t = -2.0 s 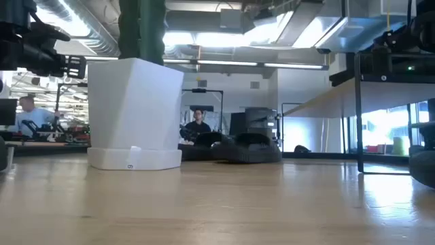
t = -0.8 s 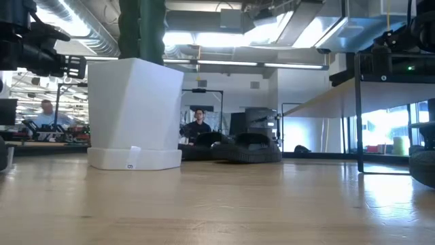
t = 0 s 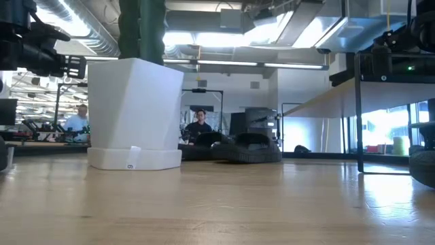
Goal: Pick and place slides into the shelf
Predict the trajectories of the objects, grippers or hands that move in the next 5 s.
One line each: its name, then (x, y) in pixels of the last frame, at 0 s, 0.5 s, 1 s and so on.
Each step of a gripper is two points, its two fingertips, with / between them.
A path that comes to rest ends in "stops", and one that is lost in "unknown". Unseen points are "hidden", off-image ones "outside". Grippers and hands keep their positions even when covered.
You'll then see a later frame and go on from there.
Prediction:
robot's left gripper: (64, 71)/(64, 71) (64, 71)/(65, 71) (64, 71)/(65, 71) (65, 71)/(65, 71) (64, 71)/(64, 71) (65, 71)/(65, 71) (65, 71)/(65, 71) (65, 71)/(65, 71) (65, 71)/(65, 71) (86, 70)/(86, 70) (92, 69)/(92, 69)
robot's right gripper: (332, 77)/(334, 83) (332, 77)/(334, 83) (332, 77)/(334, 83) (332, 73)/(334, 80) (332, 61)/(333, 74) (348, 10)/(348, 25) outside outside outside outside/(275, 8) (273, 15)/(277, 22)

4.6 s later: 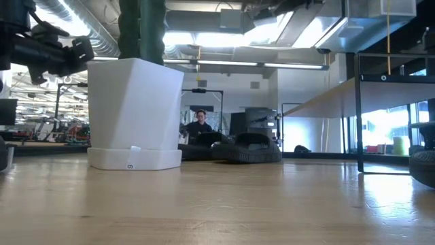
robot's left gripper: (90, 69)/(90, 69) (93, 69)/(93, 69) (103, 67)/(103, 67) (103, 67)/(103, 67) (102, 68)/(104, 65) (98, 59)/(105, 50) outside outside outside outside outside
robot's right gripper: (272, 2)/(275, 11) (274, 22)/(278, 29) (274, 35)/(278, 40) (276, 37)/(279, 41) (276, 37)/(279, 41) (276, 37)/(279, 41) (276, 37)/(279, 41) (273, 34)/(276, 39) (269, 30)/(273, 35) stops

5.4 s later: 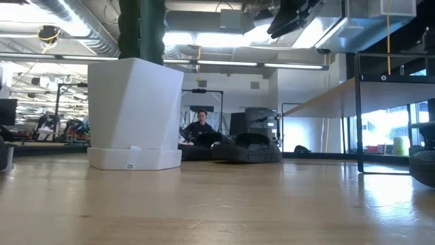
robot's right gripper: (269, 30)/(273, 35) (268, 29)/(271, 34) (264, 25)/(267, 29) (258, 38)/(261, 40) (255, 32)/(258, 34) (254, 31)/(258, 33) (254, 31)/(258, 33) (254, 31)/(258, 33) (254, 31)/(258, 33) (253, 29)/(256, 31) (252, 28)/(255, 29)

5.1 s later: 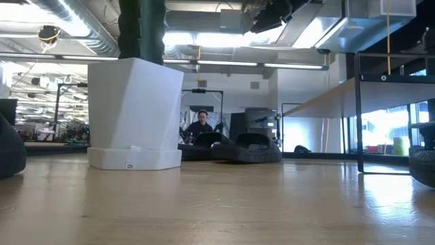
black slide sandal: hidden hidden hidden hidden (232, 34) (245, 24) (245, 22) (245, 19) (245, 17) (246, 16) (257, 15)
robot's left gripper: outside outside outside outside (237, 21)/(237, 21) (248, 10)/(248, 10) (247, 9)/(247, 9) (247, 7)/(247, 7) (248, 4)/(247, 8) (245, 5)/(244, 12) outside
robot's right gripper: (252, 28)/(255, 29) (259, 9)/(264, 14) outside outside outside outside/(306, 5) outside/(293, 16) (280, 5)/(285, 15) (282, 10)/(283, 12) (282, 9)/(283, 11) (292, 10)/(292, 11)

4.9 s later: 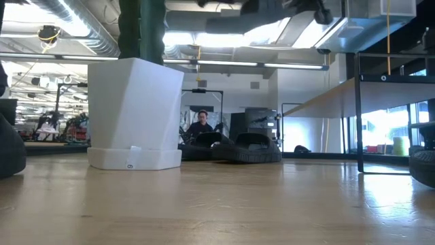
black slide sandal: (254, 15) (272, 20) (289, 40) (291, 44) (307, 31) (319, 29) (332, 42) (338, 51) (339, 81) (332, 92) (330, 95)
robot's left gripper: outside/(234, 2) outside outside (190, 0)/outside (190, 0)/outside (189, 1)/outside (183, 8)/(184, 2) stops
robot's right gripper: (288, 9)/(289, 11) (307, 15)/(308, 17) (323, 30)/(324, 31) (320, 38)/(321, 40) (341, 18)/(342, 20) (359, 8)/(360, 9) (371, 19)/(372, 20) (374, 30)/(375, 31) (383, 63)/(384, 63) (393, 88)/(394, 89) (397, 99)/(399, 100)

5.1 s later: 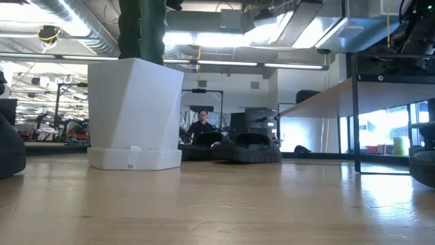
robot's left gripper: (181, 10)/(182, 4) (181, 10)/(182, 4) (181, 10)/(182, 4) (181, 10)/(182, 4) (183, 8)/(184, 1) outside (279, 22)/(282, 15) (292, 50)/(299, 40) (283, 63)/(290, 49) (290, 79)/(295, 65) (290, 85)/(296, 72)
robot's right gripper: (392, 98)/(395, 99) (389, 97)/(395, 99) (385, 95)/(398, 101) (380, 82)/(395, 88) (397, 34)/(414, 37) outside stops

